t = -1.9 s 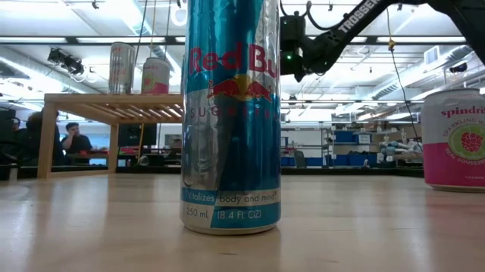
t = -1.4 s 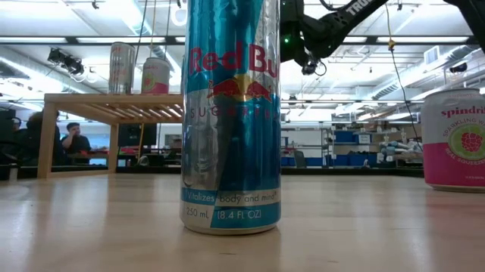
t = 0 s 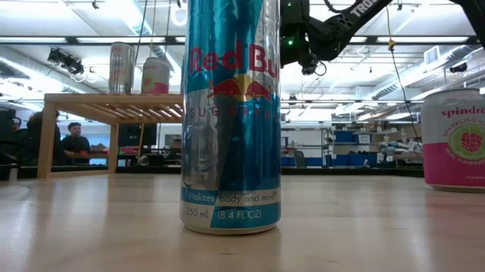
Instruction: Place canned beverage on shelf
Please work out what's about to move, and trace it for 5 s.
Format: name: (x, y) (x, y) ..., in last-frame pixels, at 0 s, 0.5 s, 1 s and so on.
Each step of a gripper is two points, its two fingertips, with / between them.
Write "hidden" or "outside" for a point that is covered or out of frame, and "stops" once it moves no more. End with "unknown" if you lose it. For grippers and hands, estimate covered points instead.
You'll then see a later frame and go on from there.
robot's left gripper: outside outside outside outside outside (125, 13)/outside outside outside outside outside outside
robot's right gripper: (220, 67)/(238, 72) (224, 40)/(242, 47) outside/(272, 1) outside/(307, 1) outside/(319, 1) outside/(324, 2) outside outside outside outside outside

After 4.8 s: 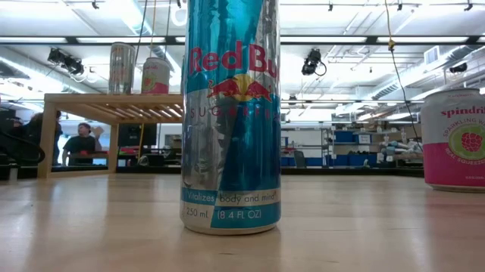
slim silver can with yellow band: hidden hidden hidden hidden hidden hidden hidden hidden (471, 98) (434, 89) (373, 73)
robot's right gripper: outside outside outside outside outside outside outside outside outside (453, 48)/(431, 79) (383, 38)/(371, 64)

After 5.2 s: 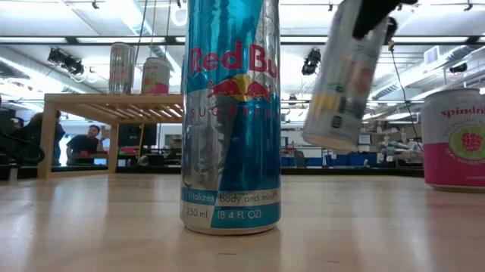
slim silver can with yellow band: (346, 71) (291, 26) (274, 0) hidden hidden hidden hidden hidden hidden (196, 3) (160, 3)
robot's left gripper: outside outside (249, 2)/outside outside outside (254, 3)/outside (251, 9)/outside (247, 6)/outside (247, 7)/outside (220, 21)/(223, 7) (174, 10)/(179, 2)
robot's right gripper: (356, 37)/(349, 64) outside/(299, 19) outside/(279, 0) outside outside outside outside outside outside outside outside

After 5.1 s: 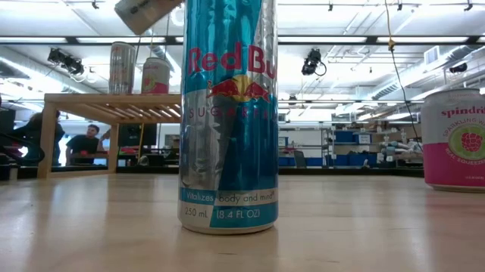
slim silver can with yellow band: (153, 3) hidden hidden hidden hidden hidden hidden hidden hidden (101, 18) (91, 17)
robot's left gripper: (165, 5)/outside outside outside outside outside outside outside outside outside (115, 26)/(115, 11) (113, 36)/(115, 21)

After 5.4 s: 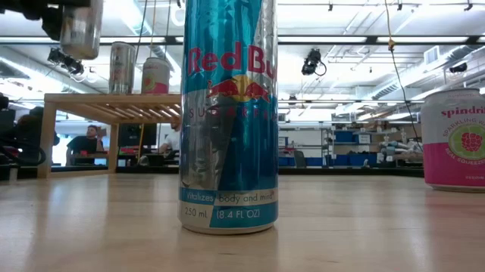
slim silver can with yellow band: (83, 16) (89, 34) (99, 49) (104, 56) stops
robot's left gripper: (99, 23)/(91, 6) (99, 26)/(102, 10) (111, 58)/(120, 48) (108, 62)/(119, 53) (108, 62)/(120, 53) (105, 62)/(118, 55) stops

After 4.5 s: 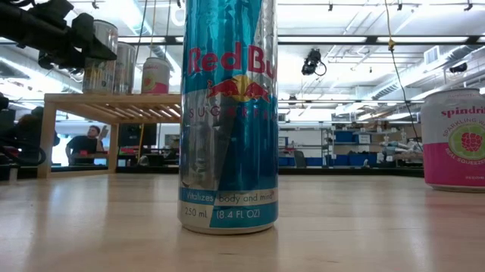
robot's left gripper: (104, 63)/(117, 56) (104, 64)/(117, 57) (102, 64)/(119, 56) (104, 63)/(120, 55) (104, 63)/(120, 55) (103, 41)/(118, 26) (101, 3)/outside outside outside (104, 4)/outside (78, 11)/outside
robot's right gripper: outside outside outside outside outside outside outside (169, 3)/(184, 19) (144, 10)/(161, 28) (114, 8)/(133, 26) (115, 17)/(133, 34)

